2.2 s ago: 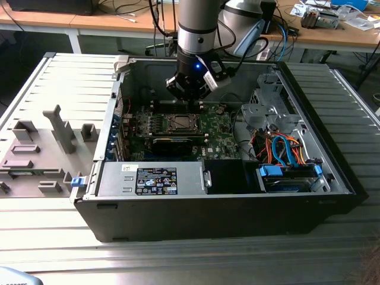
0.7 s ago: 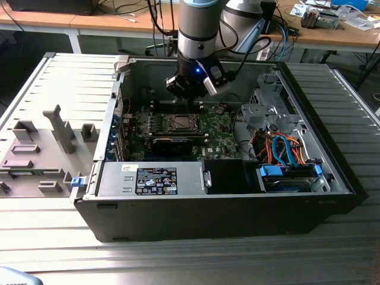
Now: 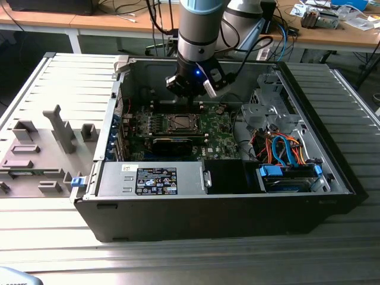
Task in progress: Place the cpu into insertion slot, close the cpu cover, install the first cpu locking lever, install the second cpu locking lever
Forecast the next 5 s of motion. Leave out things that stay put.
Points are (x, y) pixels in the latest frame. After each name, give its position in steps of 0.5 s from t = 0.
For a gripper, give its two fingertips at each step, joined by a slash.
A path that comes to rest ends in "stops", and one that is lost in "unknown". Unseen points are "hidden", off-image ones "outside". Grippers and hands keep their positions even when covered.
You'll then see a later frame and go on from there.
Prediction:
gripper: (190, 104)/(190, 104) (190, 102)/(190, 103) (190, 104)/(190, 104) (190, 106)/(190, 106) (190, 109)/(190, 109) (191, 111)/(190, 111) (191, 114)/(191, 114) (191, 117)/(191, 117) (191, 119)/(191, 119) stops

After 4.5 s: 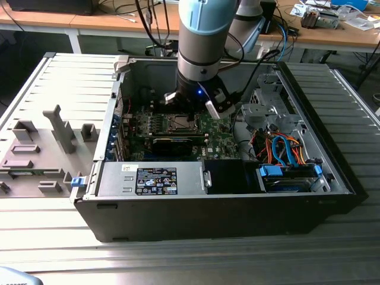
gripper: (191, 120)/(191, 120) (189, 121)/(189, 121) (187, 122)/(186, 122) (185, 123)/(184, 123) (183, 124)/(183, 124) (181, 125)/(181, 125) (180, 126)/(179, 126) (178, 128)/(177, 128) (176, 129)/(176, 129) (175, 131)/(175, 131) (173, 132)/(173, 132)

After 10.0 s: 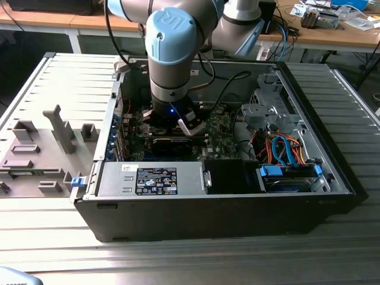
gripper: (171, 133)/(171, 133) (176, 132)/(175, 133) (179, 130)/(179, 130) (181, 126)/(181, 126) (183, 124)/(183, 124) (184, 123)/(184, 123) (186, 123)/(186, 123) (187, 125)/(186, 125) stops

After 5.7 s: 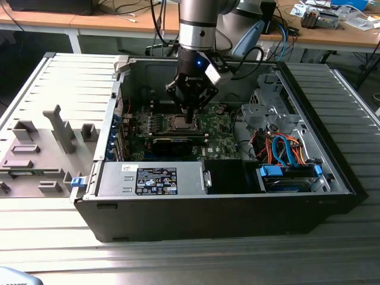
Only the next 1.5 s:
gripper: (189, 122)/(189, 122) (189, 119)/(189, 119) (188, 115)/(188, 115) (188, 114)/(188, 114)

